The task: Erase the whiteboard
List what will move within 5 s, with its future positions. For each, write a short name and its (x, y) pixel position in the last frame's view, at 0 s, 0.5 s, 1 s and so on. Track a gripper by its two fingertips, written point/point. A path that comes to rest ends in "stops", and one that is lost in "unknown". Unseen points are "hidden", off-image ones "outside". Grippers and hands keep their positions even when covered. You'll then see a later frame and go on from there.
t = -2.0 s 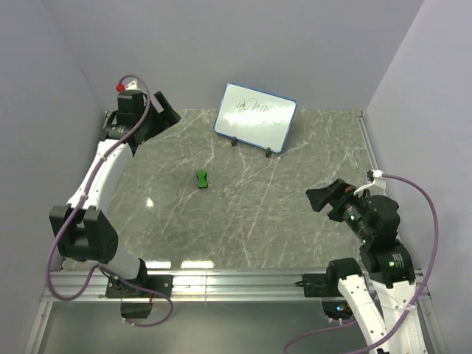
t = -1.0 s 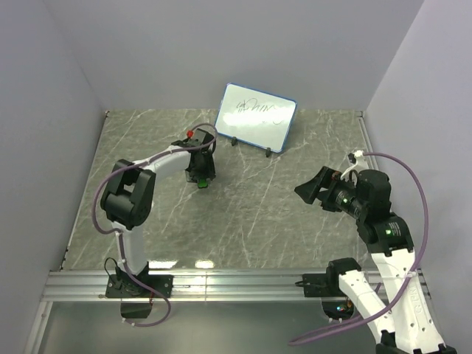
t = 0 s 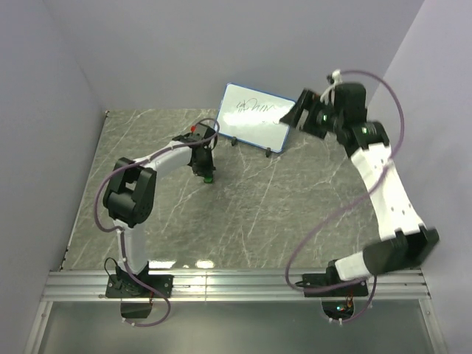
green and black eraser: (208, 174) (209, 160) (204, 156) (207, 149) (206, 150) (210, 155) (231, 142) (247, 137) (256, 140) (265, 149) (275, 153)
blue-framed whiteboard: (255, 118) (255, 118) (255, 118) (254, 118) (249, 118) (258, 131) (266, 143) stops
wire easel stand: (255, 134) (255, 134) (255, 134) (255, 134) (254, 136) (254, 145) (260, 150) stops
robot's left gripper: (209, 176)/(210, 176) (210, 160)/(211, 160) (205, 159)/(206, 159) (208, 152)/(208, 152) (206, 152)/(207, 152) (210, 158)/(211, 158) (232, 144)/(233, 144) (248, 141)/(249, 141) (256, 143)/(257, 143) (265, 153)/(266, 154) (278, 158)/(279, 158)
robot's right gripper: (282, 120)/(300, 128) (301, 101)/(312, 111) (291, 106)/(298, 116) (284, 105)/(289, 112) (283, 118)/(284, 120) (279, 152)/(280, 152) (279, 172)/(280, 172) (276, 165)/(286, 171) (285, 156)/(291, 159) (287, 156)/(288, 158) (286, 157)/(286, 157)

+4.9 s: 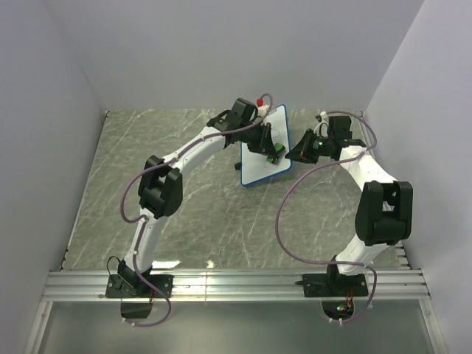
green and black eraser: (276, 153) (273, 155) (245, 166) (252, 163) (261, 159) (276, 153) (269, 148) (258, 145) (261, 145) (264, 145) (253, 144)
robot's left gripper: (276, 156)/(276, 156) (272, 159)/(273, 159) (246, 171)/(247, 171) (279, 169)/(280, 169) (264, 164)/(264, 164) (276, 156)/(277, 156) (279, 156)/(280, 156) (250, 151)/(250, 151) (261, 151)/(262, 152) (280, 155)/(281, 155) (253, 148)/(254, 149)
robot's right gripper: (286, 157)/(286, 157) (287, 158)/(287, 158) (286, 157)/(286, 157) (286, 157)/(286, 157) (286, 157)/(286, 157) (286, 159)/(286, 159) (284, 160)/(284, 160) (279, 168)/(279, 168) (277, 171)/(277, 171) (275, 178)/(275, 178) (273, 179)/(273, 179)

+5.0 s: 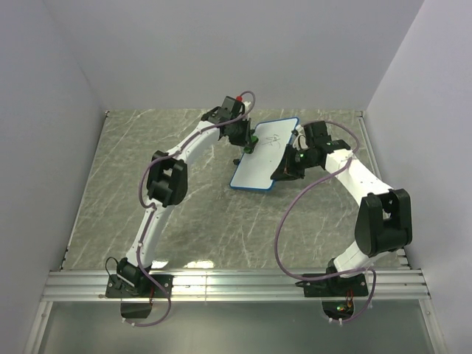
green and black eraser: (251, 144) (257, 143) (276, 144) (264, 144) (257, 158) (251, 173) (239, 156) (230, 151) (250, 158) (216, 154) (191, 174)
blue-framed whiteboard: (263, 154) (263, 156) (247, 169) (240, 180) (240, 179) (240, 178) (244, 176) (246, 176) (247, 176) (244, 171) (243, 164)
robot's left gripper: (252, 148)/(253, 148) (257, 147)/(258, 147) (277, 144)/(278, 145) (262, 146)/(262, 146) (244, 153)/(244, 153) (249, 178)/(250, 178) (241, 159)/(242, 159) (230, 155)/(231, 155) (246, 163)/(247, 163) (225, 156)/(225, 156) (192, 175)/(192, 175)
robot's right gripper: (272, 179)/(272, 179) (270, 182)/(270, 182) (265, 189)/(266, 189) (266, 192)/(267, 192) (266, 191)/(266, 191) (266, 189)/(266, 189) (269, 189)/(270, 189) (270, 192)/(270, 192) (270, 193)/(271, 193) (267, 182)/(267, 182) (263, 158)/(263, 158)

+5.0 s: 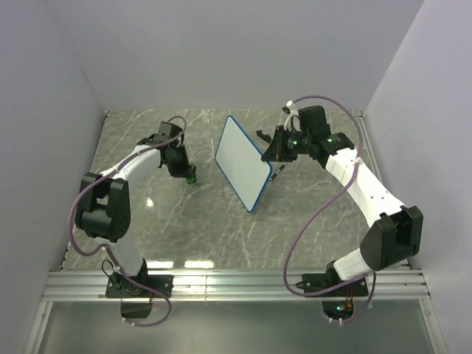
green and black eraser: (191, 174) (193, 176) (198, 183) (198, 184) (196, 183) (195, 183) (195, 187) (193, 184) (192, 183) (190, 185) (188, 183)
blue-framed whiteboard: (243, 164) (237, 168) (230, 177) (227, 178) (220, 176) (221, 173) (226, 165) (262, 110) (278, 129) (281, 136) (280, 134)
robot's left gripper: (192, 176)/(192, 175) (194, 177)/(195, 177) (198, 185)/(199, 184) (201, 187)/(201, 187) (199, 185)/(200, 185) (198, 185)/(199, 184) (198, 188)/(198, 188) (194, 184)/(195, 184) (193, 185)/(194, 184) (190, 187)/(191, 187) (189, 185)/(190, 185)
robot's right gripper: (263, 158)/(263, 158) (259, 168)/(260, 168) (256, 185)/(257, 185) (252, 185)/(252, 185) (243, 183)/(244, 183) (226, 192)/(230, 192) (233, 189)/(233, 189) (259, 119)/(259, 119) (271, 144)/(271, 144) stops

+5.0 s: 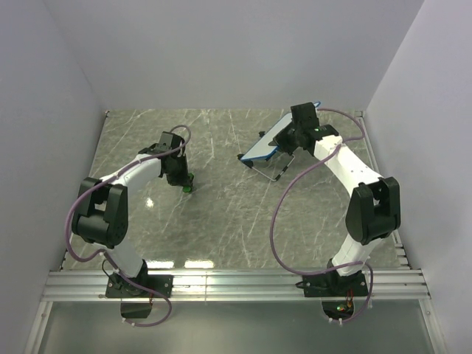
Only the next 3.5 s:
green and black eraser: (188, 183) (188, 183) (190, 181) (193, 181) (211, 178) (215, 178) stops
blue-framed whiteboard: (280, 133) (274, 142) (271, 147) stops
robot's left gripper: (189, 185)/(190, 185) (189, 185)/(190, 185) (191, 184)/(192, 183) (194, 184)/(195, 183) (184, 177)/(206, 170) (179, 174)/(203, 168) (160, 137)/(186, 128) (161, 145)/(187, 136)
robot's right gripper: (272, 145)/(272, 145) (267, 154)/(267, 154) (271, 164)/(277, 171) (277, 146)/(295, 159) (295, 144)/(315, 154) (305, 163)/(325, 170) (317, 184)/(336, 187) (315, 193)/(334, 196)

